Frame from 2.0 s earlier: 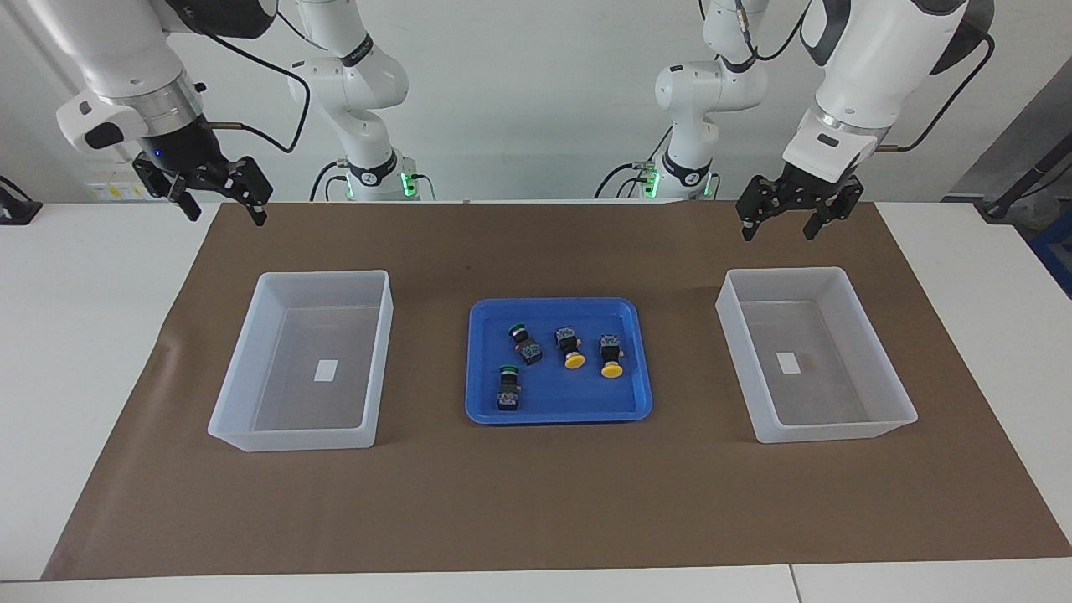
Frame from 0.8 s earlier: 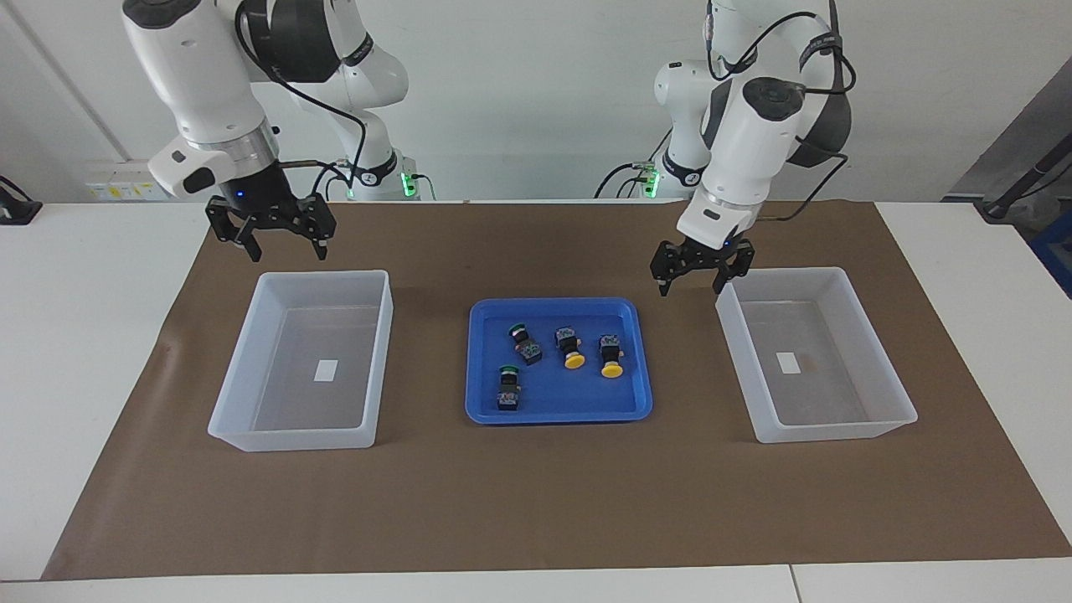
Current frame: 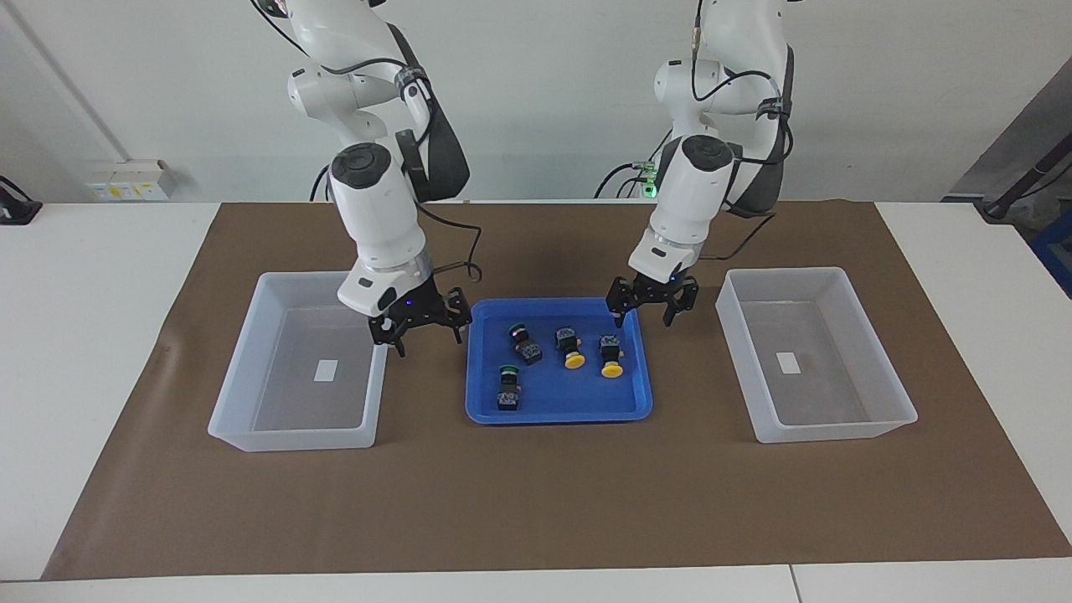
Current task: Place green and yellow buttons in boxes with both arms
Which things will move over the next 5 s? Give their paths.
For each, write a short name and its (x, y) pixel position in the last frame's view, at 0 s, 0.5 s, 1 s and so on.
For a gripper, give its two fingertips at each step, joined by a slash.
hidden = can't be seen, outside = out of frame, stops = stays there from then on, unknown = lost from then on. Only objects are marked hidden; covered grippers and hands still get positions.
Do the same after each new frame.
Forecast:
green push button: (507, 389) (507, 389) (507, 389) (507, 392) (474, 378) (386, 370) (308, 379) (312, 391) stops
yellow push button: (611, 357) (611, 357) (611, 357) (616, 362) (689, 369) (772, 374) (791, 376) (776, 379) stops
robot's left gripper: (620, 327)/(664, 325) (593, 340)/(635, 340) (585, 346)/(621, 346) (598, 351)/(616, 351) (669, 354)/(688, 350) (767, 359)/(787, 357) (773, 364)/(792, 363) (765, 363)/(801, 361) (758, 354)/(804, 349) (629, 351)/(670, 338) (565, 351)/(599, 336)
robot's right gripper: (404, 353)/(457, 341) (464, 382)/(513, 372) (484, 387)/(528, 377) (492, 392)/(518, 386) (488, 377)/(505, 374) (364, 360)/(383, 355) (292, 375)/(310, 367) (296, 391)/(319, 378) (283, 391)/(330, 364) (347, 364)/(398, 342) (444, 352)/(490, 332)

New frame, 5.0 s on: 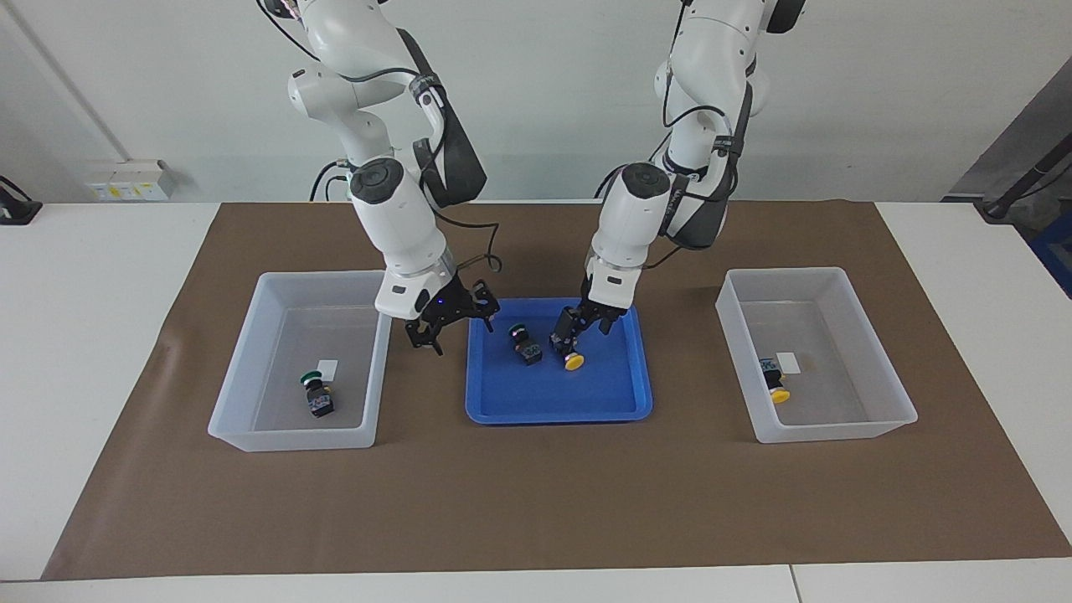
green push button: (526, 343) (526, 343) (526, 343) (526, 343) (523, 344) (516, 345) (408, 348) (343, 345) stops
yellow push button: (568, 350) (568, 350) (574, 353) (614, 366) (715, 369) (804, 360) (821, 358) (814, 375) stops
robot's left gripper: (567, 350)/(602, 335) (557, 364)/(586, 350) (565, 364)/(577, 358) (606, 382)/(616, 375) (723, 386)/(734, 378) (803, 370)/(818, 366) (822, 366)/(838, 364) (807, 370)/(826, 368) (816, 341)/(861, 338) (767, 290)/(818, 286) (765, 219)/(820, 215)
robot's right gripper: (440, 352)/(487, 331) (451, 354)/(496, 334) (476, 353)/(520, 333) (501, 366)/(543, 348) (514, 364)/(543, 351) (520, 362)/(540, 355) (396, 361)/(418, 354) (327, 363)/(348, 353) (329, 361)/(348, 350) (308, 366)/(351, 342) (272, 358)/(328, 345)

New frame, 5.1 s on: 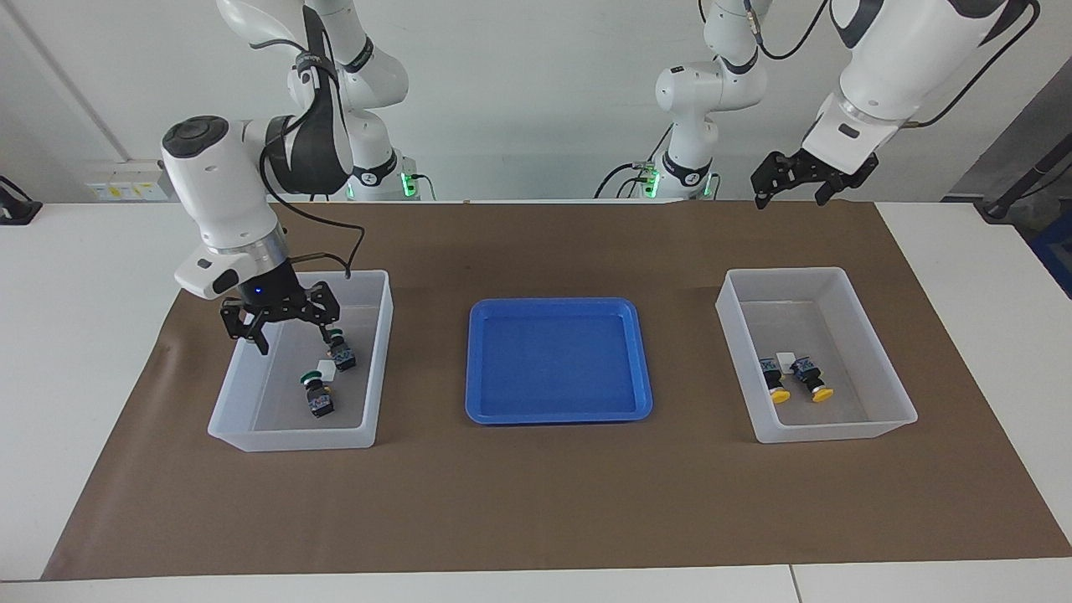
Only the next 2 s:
robot's left gripper: (763, 202)/(819, 198) (750, 212)/(803, 208) (781, 222)/(835, 218) (757, 242)/(811, 242) (761, 244)/(816, 245)
robot's right gripper: (267, 349)/(325, 340) (240, 280)/(301, 279) (220, 217)/(281, 220) stops

